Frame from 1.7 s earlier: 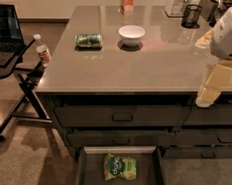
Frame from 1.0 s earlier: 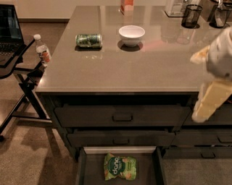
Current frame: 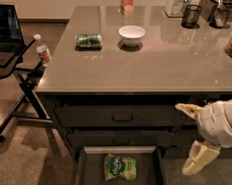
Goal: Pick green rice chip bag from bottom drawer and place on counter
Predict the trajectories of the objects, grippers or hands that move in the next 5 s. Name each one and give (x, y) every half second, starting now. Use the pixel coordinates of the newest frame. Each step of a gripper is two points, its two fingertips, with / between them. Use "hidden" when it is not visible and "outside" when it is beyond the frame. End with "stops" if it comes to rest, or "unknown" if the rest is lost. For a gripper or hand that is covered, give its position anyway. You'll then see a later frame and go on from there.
robot gripper: (176, 106)/(185, 173) (174, 107)/(183, 174) (161, 115)/(169, 177) (145, 125)/(150, 182) (140, 130)/(143, 183) (137, 132)/(138, 181) (131, 134)/(132, 180) (128, 138)/(128, 179) (129, 143)/(128, 182) (129, 149)/(128, 184) (132, 153)/(130, 184)

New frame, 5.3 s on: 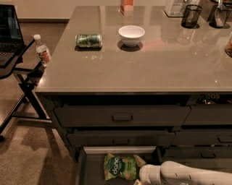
robot gripper: (134, 155)/(132, 184) (137, 156)/(132, 184) (139, 157)/(133, 184) (138, 156)/(131, 184) (134, 155)/(127, 184) (130, 154)/(123, 184) (127, 156)/(123, 184) (125, 158)/(122, 180) (124, 161)/(121, 177) (124, 162)/(121, 177) (125, 163)/(123, 178)

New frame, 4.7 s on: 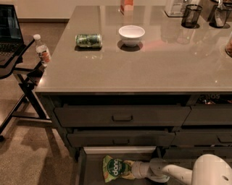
green rice chip bag: (118, 169) (121, 172) (124, 174) (132, 172) (143, 163) (149, 157) (151, 150) (153, 142) (156, 133) (165, 132) (175, 132)
robot gripper: (124, 162)/(121, 177) (126, 164)/(124, 179) (130, 167)/(128, 182) (139, 164)/(137, 181) (150, 156)/(148, 174) (155, 150)/(153, 167) (159, 142)/(157, 160) (161, 133)/(160, 151) (162, 122)/(165, 141) (169, 122)/(173, 141) (181, 121)/(185, 143)

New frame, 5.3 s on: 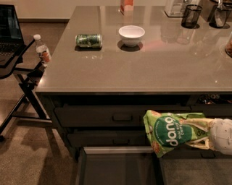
green rice chip bag: (176, 132) (176, 120) (177, 99) (174, 80) (169, 77) (156, 63) (141, 52) (132, 50) (128, 49) (127, 49) (128, 52)
robot gripper: (181, 122)/(186, 143) (181, 111)/(187, 133) (182, 89)/(189, 111) (179, 68)/(187, 93) (174, 66)/(181, 91) (162, 52)/(168, 74) (151, 38)/(153, 61) (141, 38)/(141, 60) (138, 38)/(135, 58) (138, 40)/(133, 58) (139, 43)/(133, 60)

